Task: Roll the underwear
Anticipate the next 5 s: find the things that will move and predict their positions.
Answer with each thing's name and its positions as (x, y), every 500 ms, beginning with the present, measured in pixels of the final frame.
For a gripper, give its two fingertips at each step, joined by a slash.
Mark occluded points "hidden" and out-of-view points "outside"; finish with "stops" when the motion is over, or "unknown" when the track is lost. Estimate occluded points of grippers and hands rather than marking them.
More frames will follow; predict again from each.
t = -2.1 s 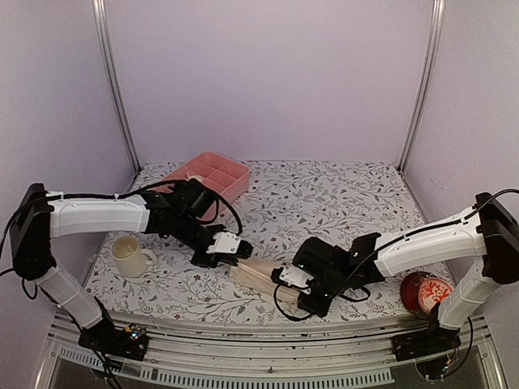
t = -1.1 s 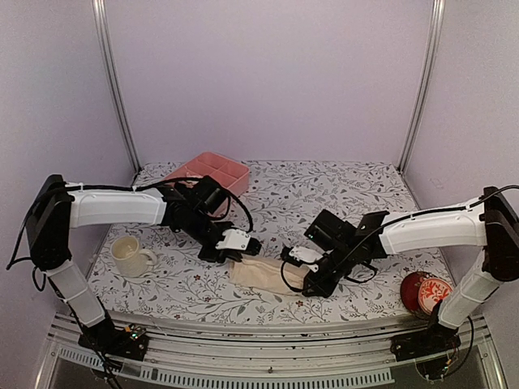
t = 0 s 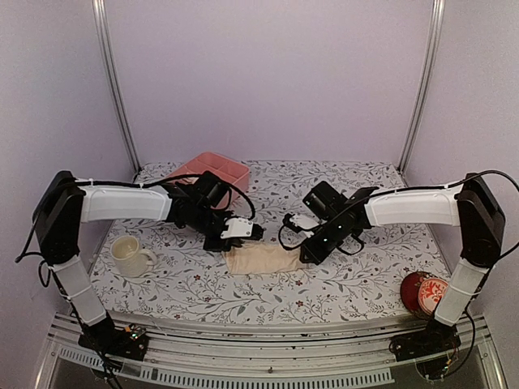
robot's left gripper: (240, 245)/(240, 245) (240, 242)/(240, 242) (238, 242)/(238, 242) (235, 233)/(235, 247) (230, 193)/(236, 222) (248, 227)/(248, 231) (243, 252)/(243, 253) (242, 251)/(242, 254) (232, 196)/(240, 224) (219, 208)/(227, 236) (230, 231)/(231, 260)
robot's right gripper: (302, 260)/(304, 258) (300, 250)/(307, 245) (301, 246)/(313, 236) (301, 244)/(313, 235) (298, 231)/(316, 220) (297, 237)/(298, 237) (295, 251)/(296, 251) (295, 249)/(297, 249) (301, 228)/(322, 219) (307, 241)/(334, 224) (310, 244)/(335, 225)

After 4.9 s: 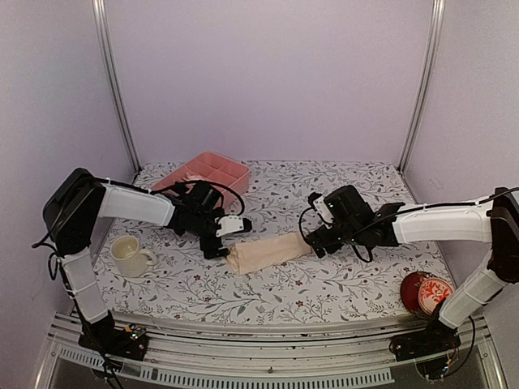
beige underwear: (268, 252) (271, 268) (269, 274) (268, 274) (268, 273) (268, 271) (268, 272) (266, 273) (267, 270) stops
robot's left gripper: (227, 227)/(229, 256) (257, 274)/(246, 305) (245, 253)/(236, 288) (240, 276)/(228, 308) (255, 289)/(242, 317) (261, 295)/(253, 313) (255, 304)/(253, 309) (250, 308)/(250, 309) (251, 290)/(251, 290) stops
robot's right gripper: (309, 241)/(335, 223) (317, 255)/(341, 235) (302, 252)/(326, 233) (295, 241)/(318, 223) (317, 233)/(345, 217) (315, 236)/(343, 220) (316, 235)/(344, 218) (296, 261)/(318, 233) (283, 286)/(296, 247) (277, 308)/(282, 271) (265, 308)/(268, 281)

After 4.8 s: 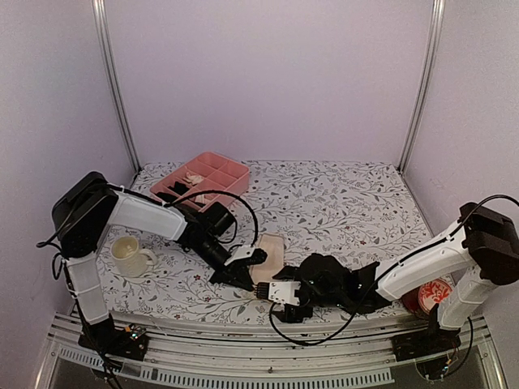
robot's left gripper: (253, 288)/(253, 288) (252, 288)/(252, 289) (254, 282)/(249, 292) (246, 266)/(238, 291) (252, 288)/(242, 312) (254, 283)/(247, 302) (255, 284)/(251, 296) (256, 291)/(255, 294) (256, 294)/(255, 297) (260, 292)/(259, 294) (259, 291)/(258, 293)
robot's right gripper: (270, 311)/(273, 279) (261, 301)/(264, 286) (262, 292)/(262, 291) (263, 292)/(263, 291) (259, 292)/(259, 292) (259, 293)/(259, 292) (260, 293)/(260, 292) (268, 296)/(270, 290) (291, 282)/(303, 257) (283, 298)/(294, 268) (273, 303)/(277, 283)

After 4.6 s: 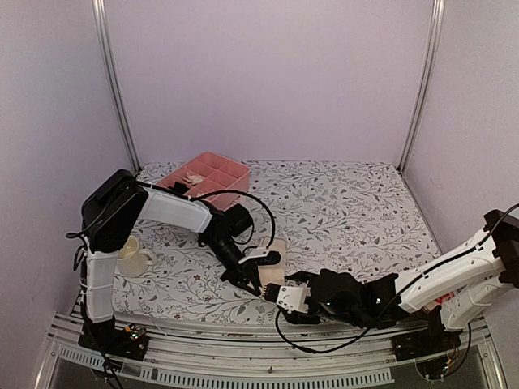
robot's left gripper: (260, 292)/(259, 294) (259, 292)/(258, 293) (259, 292)/(258, 293) (259, 291)/(257, 294) (252, 273)/(243, 293) (244, 271)/(236, 302) (253, 280)/(247, 301) (253, 282)/(248, 299) (253, 289)/(251, 294) (257, 290)/(256, 292) (255, 286)/(254, 288)
robot's right gripper: (278, 305)/(285, 279) (270, 301)/(274, 284) (267, 298)/(270, 286) (267, 296)/(268, 294) (266, 294)/(266, 293) (264, 292)/(264, 291) (264, 293)/(264, 292) (267, 295)/(267, 295) (267, 296)/(268, 295) (284, 292)/(290, 275) (300, 261)/(316, 234)

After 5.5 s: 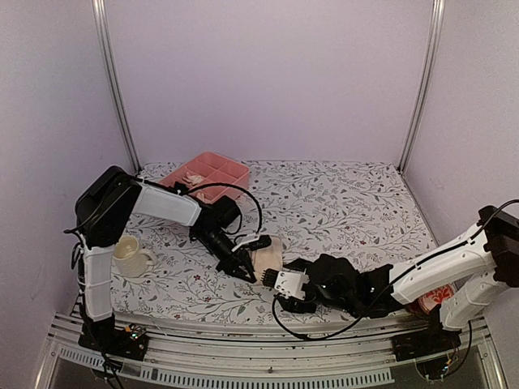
beige underwear: (267, 260) (266, 259) (266, 259) (266, 259) (267, 258) (267, 256) (265, 260) (264, 263) (264, 264) (271, 264) (279, 263)
robot's left gripper: (255, 279)/(254, 280) (254, 277)/(253, 279) (254, 277)/(253, 278) (253, 277)/(253, 278) (256, 270)/(253, 280) (239, 240)/(237, 271) (245, 260)/(240, 294) (249, 265)/(245, 294) (251, 275)/(249, 286) (261, 281)/(261, 285) (266, 279)/(265, 283)
robot's right gripper: (275, 295)/(284, 267) (263, 293)/(266, 277) (265, 287)/(269, 270) (268, 281)/(268, 278) (269, 281)/(270, 279) (268, 279)/(268, 277) (265, 278)/(265, 277) (262, 284)/(262, 283) (263, 285)/(263, 283) (272, 286)/(274, 282) (291, 267)/(304, 248)

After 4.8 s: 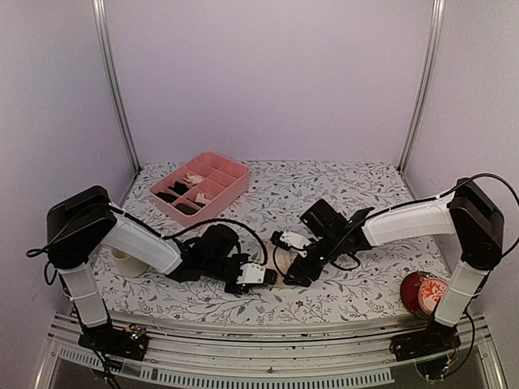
beige underwear: (278, 263) (281, 262) (281, 261) (281, 259) (281, 259) (280, 259) (278, 258) (272, 258) (260, 261) stops
robot's left gripper: (266, 280)/(265, 284) (269, 275)/(269, 278) (270, 273)/(269, 276) (270, 274)/(269, 276) (270, 274)/(269, 276) (270, 274)/(269, 276) (257, 269)/(253, 286) (243, 255)/(240, 280) (246, 271)/(242, 295) (251, 275)/(247, 295) (252, 270)/(251, 284)
robot's right gripper: (285, 282)/(295, 265) (290, 258)/(310, 230) (279, 273)/(295, 239) (276, 292)/(280, 268) (280, 284)/(283, 266) (280, 276)/(281, 272) (278, 275)/(279, 272) (276, 275)/(277, 272) (263, 279)/(264, 277) (259, 282)/(260, 280) (259, 282)/(260, 280)

